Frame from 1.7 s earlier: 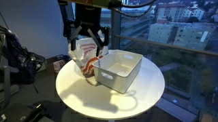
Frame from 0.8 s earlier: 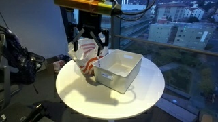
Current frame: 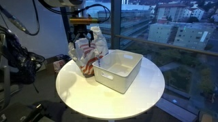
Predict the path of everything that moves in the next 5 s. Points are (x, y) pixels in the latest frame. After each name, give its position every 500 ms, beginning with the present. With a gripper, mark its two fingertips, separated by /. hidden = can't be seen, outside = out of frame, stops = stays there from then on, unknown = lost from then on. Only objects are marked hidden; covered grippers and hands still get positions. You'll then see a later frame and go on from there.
purple checkered cloth: hidden hidden hidden hidden hidden hidden hidden hidden (88, 49) (83, 36) (90, 29)
gripper: (89, 47)/(76, 48) (93, 44)/(84, 49) (87, 43)/(79, 48) (92, 48)/(86, 53) (96, 54)/(91, 59) (96, 57)/(92, 60) (95, 58)/(94, 59) (93, 53)/(92, 53) (87, 41)/(86, 41) (81, 17)/(80, 17) outside

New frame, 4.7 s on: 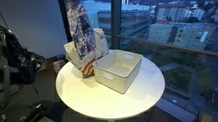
purple checkered cloth: (81, 28) (98, 29) (116, 29) (131, 31) (122, 56) (119, 65) (119, 69) stops
gripper: (76, 0)/(75, 0) outside outside outside (122, 34)/(121, 35) (120, 53)/(119, 54) (118, 48)/(112, 50) (105, 42)/(93, 42) (90, 53)/(79, 54) (86, 51)/(77, 54) (95, 48)/(88, 52)

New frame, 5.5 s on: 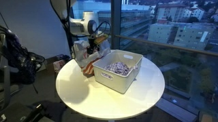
gripper: (98, 52)/(92, 57) (101, 55)/(95, 59) (100, 56)/(93, 60) (98, 57)/(91, 61) (97, 57)/(93, 63) (101, 58)/(100, 64) (102, 59)/(102, 61) (101, 61)/(101, 61) (98, 58)/(97, 58) (94, 51)/(93, 51) (87, 44)/(86, 44)

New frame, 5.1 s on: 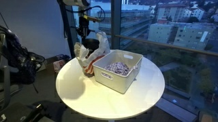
black bowl: (91, 45) (85, 61) (80, 68) (81, 68) (81, 68) (81, 68) (81, 69) (81, 69) (82, 69) (82, 68) (81, 66)
white and red plastic bag: (92, 55) (90, 58) (85, 63) (86, 63) (86, 63) (86, 64) (86, 66) stops
gripper: (84, 41)/(83, 41) (81, 34)/(80, 34) (86, 36)/(84, 36) (87, 46)/(79, 45) (83, 48)/(71, 47) (86, 56)/(76, 58) (89, 60)/(79, 62) (95, 63)/(85, 67) (96, 64)/(88, 68) (95, 67)/(91, 69) (91, 67)/(91, 67)

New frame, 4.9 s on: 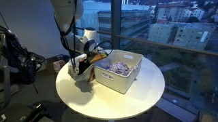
black bowl: (82, 68) (81, 62) (80, 57) (86, 52) (92, 48) (100, 49) (109, 53) (118, 59) (127, 65) stops
white and red plastic bag: (85, 67) (85, 64) (85, 62) (86, 62) stops
gripper: (92, 67)/(92, 68) (88, 64)/(87, 64) (86, 59)/(86, 59) (93, 54)/(93, 54) (98, 44)/(98, 44) (112, 34)/(111, 34) (117, 45)/(117, 45) (122, 48)/(121, 49) (122, 40)/(116, 47) (102, 42)/(94, 49) (91, 54)/(82, 59)

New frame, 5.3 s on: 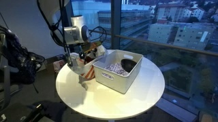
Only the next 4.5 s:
brown plush toy: (89, 60) (89, 60) (89, 61) (89, 61) hidden hidden hidden hidden hidden (89, 56)
gripper: (94, 56)/(85, 61) (94, 60)/(85, 64) (90, 64)/(81, 67) (91, 62)/(83, 66) (95, 61)/(88, 65) (97, 62)/(90, 67) (97, 64)/(93, 67) (95, 65)/(93, 66) (92, 60)/(90, 61) (90, 55)/(88, 55)

